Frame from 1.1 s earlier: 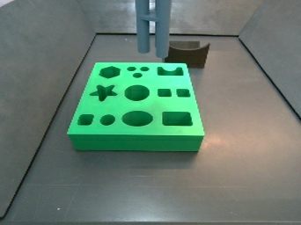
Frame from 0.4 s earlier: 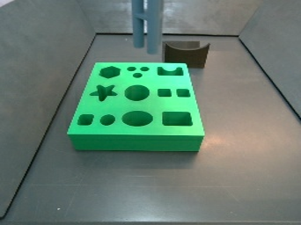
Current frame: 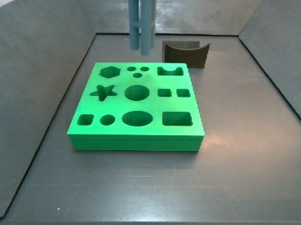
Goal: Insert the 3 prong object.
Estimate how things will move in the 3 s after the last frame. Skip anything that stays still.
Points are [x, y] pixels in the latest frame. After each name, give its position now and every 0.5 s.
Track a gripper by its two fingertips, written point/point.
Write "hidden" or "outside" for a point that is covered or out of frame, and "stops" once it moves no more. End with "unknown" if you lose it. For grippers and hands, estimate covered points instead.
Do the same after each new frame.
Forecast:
blue three-prong peg: [142, 12] [130, 35] [134, 36] [135, 38] [131, 36] [138, 36] [137, 50]
gripper: outside [136, 18]/[121, 15] [140, 21]/[126, 17] [141, 22]/[126, 19] [137, 20]/[122, 18] [144, 20]/[129, 18] [139, 37]/[125, 34]

